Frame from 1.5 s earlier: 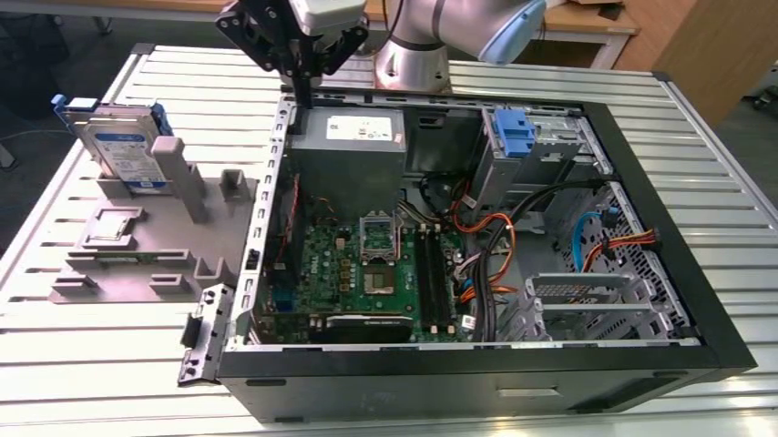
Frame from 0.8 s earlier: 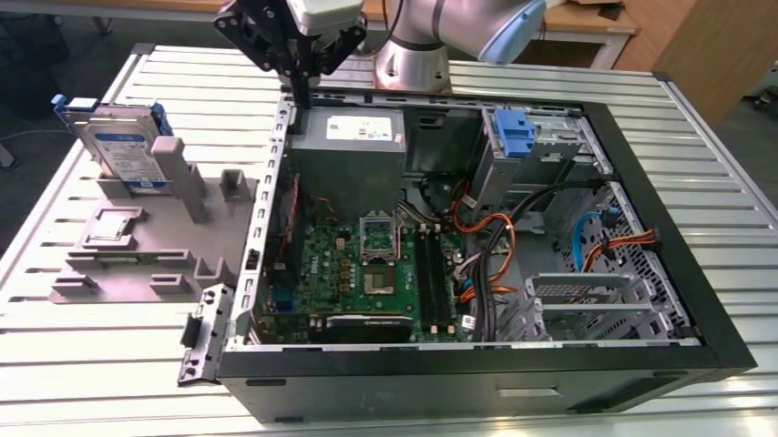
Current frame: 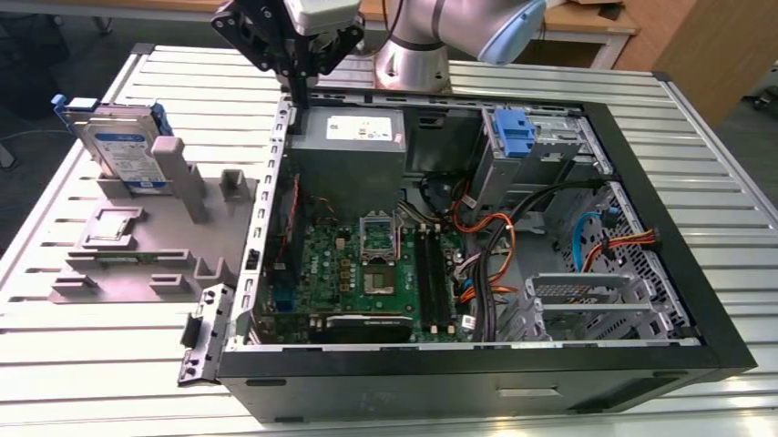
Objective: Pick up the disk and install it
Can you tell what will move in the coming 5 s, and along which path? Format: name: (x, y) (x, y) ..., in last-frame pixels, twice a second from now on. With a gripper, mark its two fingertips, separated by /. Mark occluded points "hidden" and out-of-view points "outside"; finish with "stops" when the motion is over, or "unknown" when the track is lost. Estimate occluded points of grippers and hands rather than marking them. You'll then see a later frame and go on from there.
black robot gripper: (297, 108)/(304, 108) (294, 108)/(301, 108) (291, 107)/(299, 107) (289, 107)/(296, 107) (287, 107)/(294, 107) (285, 107)/(293, 107) (284, 107)/(291, 107) stops

